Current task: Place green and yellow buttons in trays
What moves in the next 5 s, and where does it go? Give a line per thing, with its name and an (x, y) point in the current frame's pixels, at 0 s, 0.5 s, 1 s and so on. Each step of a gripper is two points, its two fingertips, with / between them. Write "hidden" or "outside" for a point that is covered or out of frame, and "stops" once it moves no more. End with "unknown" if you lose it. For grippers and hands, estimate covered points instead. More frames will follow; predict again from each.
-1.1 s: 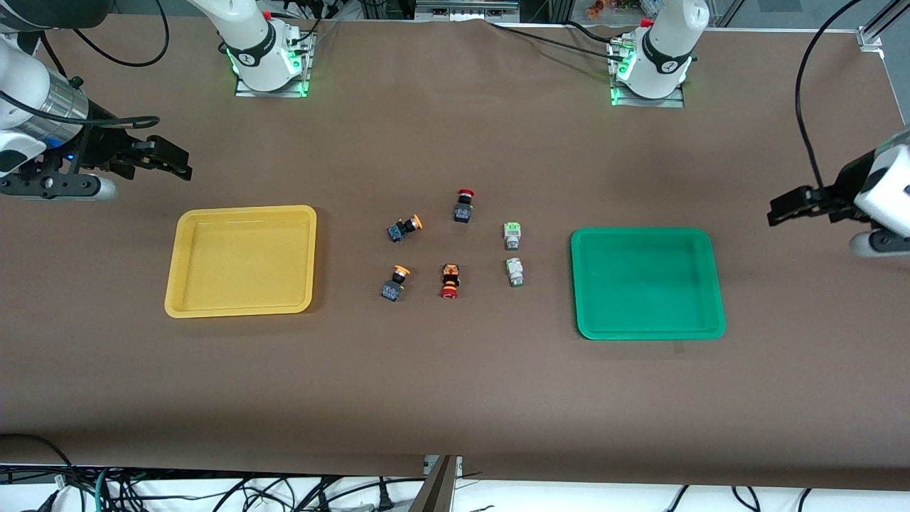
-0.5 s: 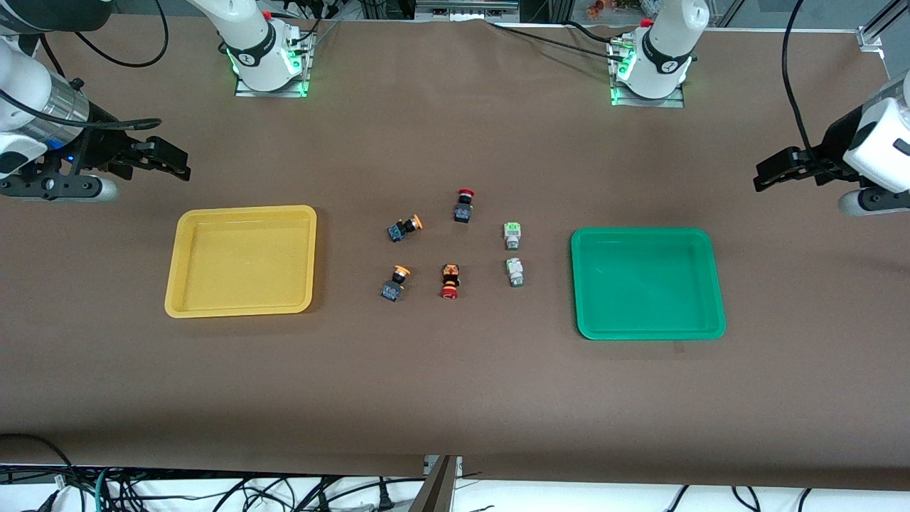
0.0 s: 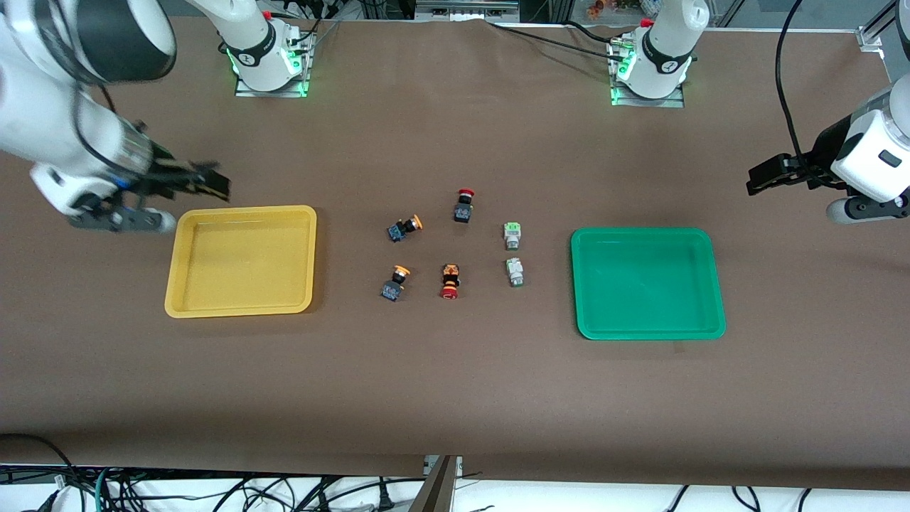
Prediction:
yellow-capped push button: (395, 283) (395, 283) (395, 283) (395, 283) (385, 278) (328, 264) (270, 249) (259, 246) stops
robot's left gripper: (749, 190)/(804, 184) (683, 220)/(732, 214) (594, 266)/(638, 256) (539, 273)/(579, 263) (506, 243)/(543, 236) (502, 228)/(538, 223) (496, 227)/(531, 223) (503, 234)/(525, 231) (545, 252)/(562, 251) (636, 263)/(654, 265) (670, 256)/(687, 259)
robot's right gripper: (177, 196)/(227, 199) (304, 277)/(342, 291) (372, 287)/(402, 307) (389, 285)/(414, 303) (374, 282)/(389, 290) (247, 264)/(265, 267) (246, 247)/(274, 252) (311, 225)/(343, 245) (370, 216)/(395, 242) (400, 212)/(422, 236) (393, 221)/(402, 230)

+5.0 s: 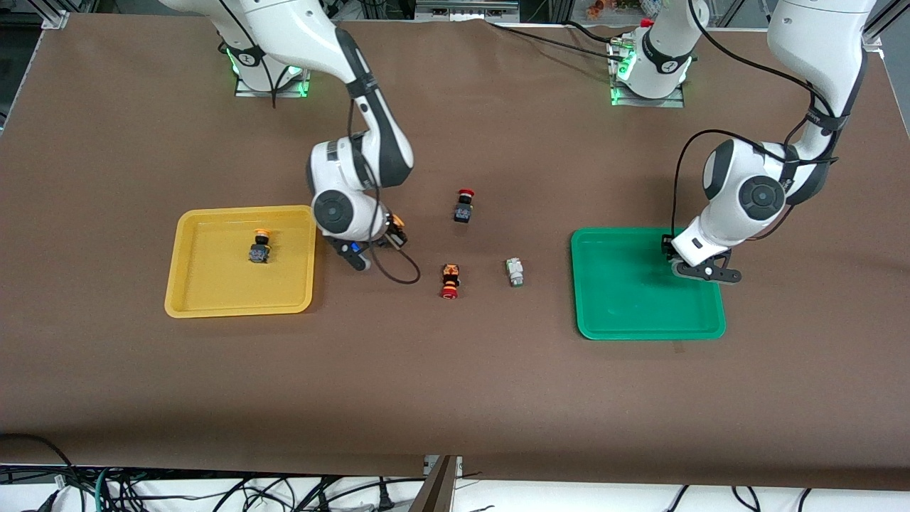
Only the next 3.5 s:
yellow-capped push button: (388, 230) (300, 245) (278, 250) stops
robot's left gripper: (669, 256)/(686, 259) (601, 271)/(639, 272) (533, 282)/(569, 274) (509, 285)/(544, 275) (503, 283)/(534, 275) (515, 273)/(527, 270) (591, 279)/(605, 279) (609, 265)/(624, 266)
robot's right gripper: (389, 222)/(398, 230) (296, 232)/(308, 237) (274, 240)/(291, 245) (260, 237)/(297, 249) (212, 197)/(258, 205) (165, 165)/(215, 170) (144, 163)/(196, 167) (132, 155)/(185, 159)

